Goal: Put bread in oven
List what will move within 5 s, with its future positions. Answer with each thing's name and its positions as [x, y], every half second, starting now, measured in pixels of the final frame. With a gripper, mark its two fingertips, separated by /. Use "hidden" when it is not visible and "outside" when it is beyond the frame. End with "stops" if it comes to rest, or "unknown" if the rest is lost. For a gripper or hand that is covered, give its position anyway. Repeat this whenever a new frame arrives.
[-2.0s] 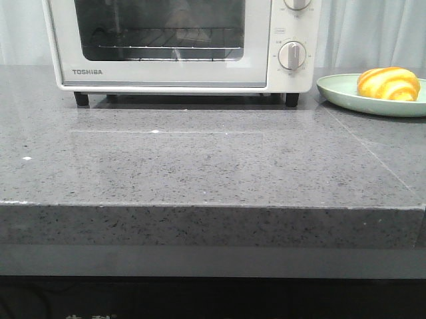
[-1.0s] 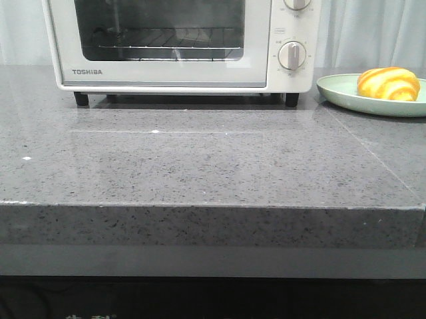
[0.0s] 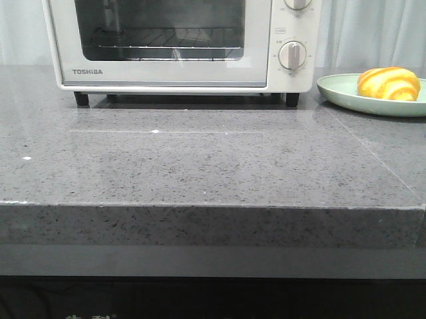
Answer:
oven door with glass window: [160, 40] [160, 40] [160, 40] [160, 40] [160, 40] [160, 40] [159, 41] [150, 70] [151, 102] [152, 109] [152, 109]

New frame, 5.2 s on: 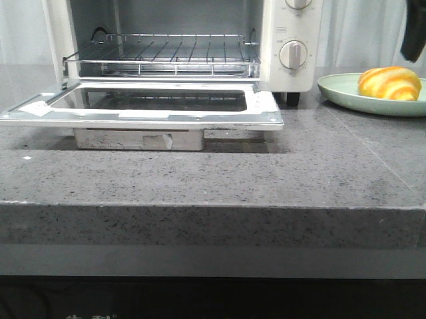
yellow croissant bread: [389, 84] [389, 84] [386, 84] [402, 49] [421, 5] [368, 3] [237, 15] [182, 21] [199, 37] [202, 35] [204, 36]
robot's right gripper: [411, 54]/outside [376, 97]/[420, 97] [383, 101]/[408, 102] [397, 59]/[423, 59] outside [391, 27]/[424, 33] [223, 31]/[256, 30] [174, 26]/[201, 21] [193, 48]/[217, 41] [189, 49]/[226, 39] [193, 12]/[240, 2]

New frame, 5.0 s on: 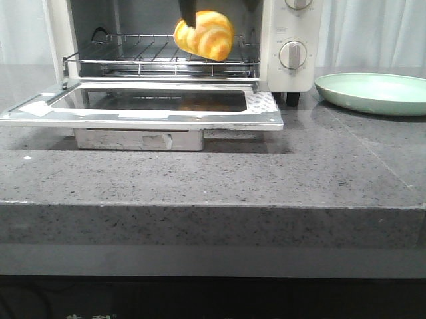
robot's right gripper: [192, 15]/[238, 4] outside outside outside stops

